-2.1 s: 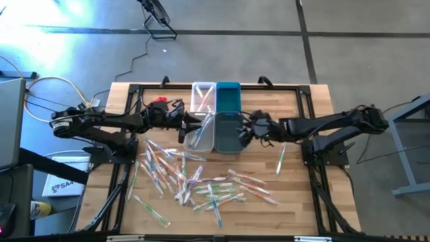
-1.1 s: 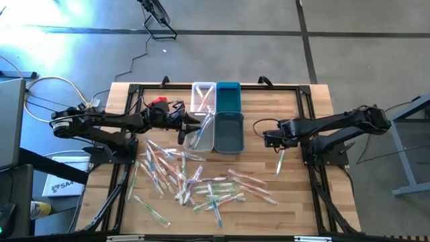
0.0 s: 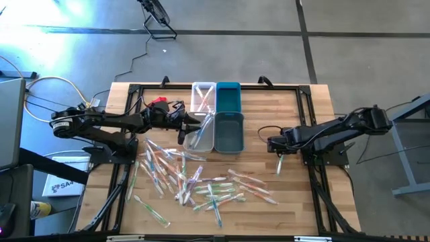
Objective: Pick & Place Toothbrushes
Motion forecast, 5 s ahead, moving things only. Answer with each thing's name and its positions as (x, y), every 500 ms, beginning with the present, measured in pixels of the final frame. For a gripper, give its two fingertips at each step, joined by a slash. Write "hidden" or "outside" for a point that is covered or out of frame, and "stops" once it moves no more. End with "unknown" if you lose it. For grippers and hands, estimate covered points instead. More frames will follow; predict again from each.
wrapped green toothbrush: (281, 159) (283, 159) (273, 142) (264, 124) (255, 106) (245, 112) (235, 117) (230, 125) (229, 129) stops
robot's left gripper: (201, 123)/(201, 128) (200, 123)/(201, 128) (196, 120)/(196, 125) (190, 114)/(191, 120) (185, 102)/(188, 107) (185, 103)/(187, 109) stops
robot's right gripper: (281, 150)/(285, 150) (283, 150)/(283, 150) (276, 145)/(276, 145) (264, 121)/(264, 121) (252, 103)/(252, 103) (241, 107)/(241, 107) (232, 113)/(232, 113) (227, 120)/(227, 120) (226, 125)/(226, 125) stops

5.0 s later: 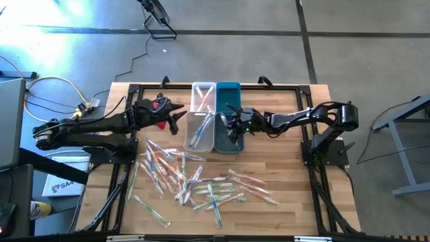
robot's left gripper: (184, 106)/(187, 111) (184, 106)/(187, 111) (185, 107)/(187, 112) (187, 112)/(189, 117) (189, 121)/(191, 126) (187, 131)/(189, 136) (189, 140)/(191, 145) (196, 147)/(199, 152) (194, 163)/(197, 168) (194, 165)/(197, 169) (198, 166)/(201, 170)
robot's right gripper: (226, 127)/(227, 125) (224, 127)/(227, 122) (227, 122)/(228, 118) (231, 121)/(232, 117) (239, 119)/(239, 119) (244, 119)/(244, 119) (254, 124)/(254, 124) (258, 123)/(258, 123) stops

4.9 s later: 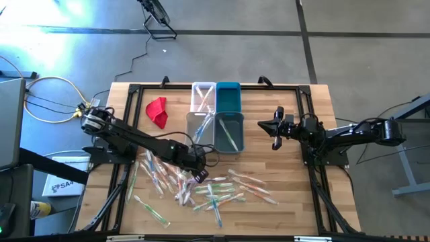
wrapped purple toothbrush: (193, 184) (191, 184) (191, 184) (187, 180) (191, 177) stops
robot's left gripper: (198, 165)/(202, 169) (198, 169)/(202, 172) (199, 169)/(202, 173) (200, 172)/(200, 172) (210, 170)/(210, 170) (208, 165)/(208, 165) (207, 165)/(207, 165) (207, 165)/(207, 165) (208, 168)/(208, 168) (208, 165)/(210, 170) (200, 164)/(202, 169)

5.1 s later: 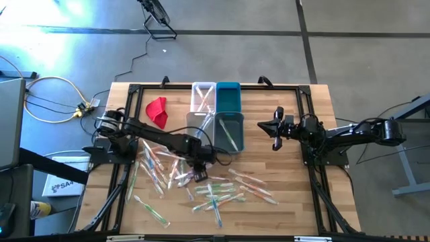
wrapped purple toothbrush: (193, 175) (193, 175) (193, 175) (193, 175) (193, 175) (194, 170) (198, 158) (204, 141) (208, 134) (212, 126) (212, 126)
robot's left gripper: (200, 164)/(201, 169) (201, 168)/(202, 174) (200, 168)/(202, 173) (200, 168)/(202, 174) (201, 169)/(202, 172) (202, 168)/(203, 169) (205, 155)/(205, 155) (205, 131)/(206, 132) (210, 126)/(210, 126) (218, 123)/(218, 124) (218, 122)/(218, 123)

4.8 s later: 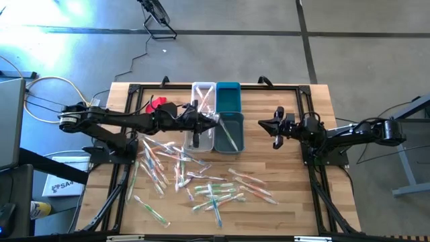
robot's right gripper: (259, 123)/(259, 122) (247, 129)/(247, 124) (226, 132)/(227, 127) (219, 136)/(220, 127) (217, 134)/(217, 124) (210, 137)/(210, 127) (209, 135)/(210, 128) stops

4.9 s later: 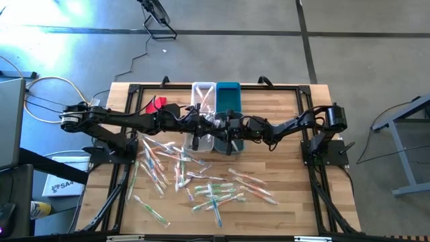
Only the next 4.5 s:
wrapped purple toothbrush: (213, 130) (213, 130) (213, 129) (213, 129) (213, 128) (213, 126) (214, 120) (217, 110) (220, 93) (221, 81)
robot's left gripper: (219, 127)/(219, 129) (218, 128)/(218, 130) (218, 126)/(218, 128) (219, 124)/(219, 131) (219, 124)/(219, 131) (208, 122)/(209, 130) (188, 122)/(188, 129) (172, 123)/(172, 130) (172, 126)/(172, 133) (172, 127)/(172, 134)
robot's right gripper: (209, 132)/(210, 131) (209, 132)/(210, 130) (209, 132)/(210, 130) (209, 132)/(210, 130) (209, 132)/(210, 130) (210, 129)/(210, 128) (210, 126)/(211, 125) (216, 107)/(216, 106) (214, 91)/(215, 90) (222, 83)/(222, 83)

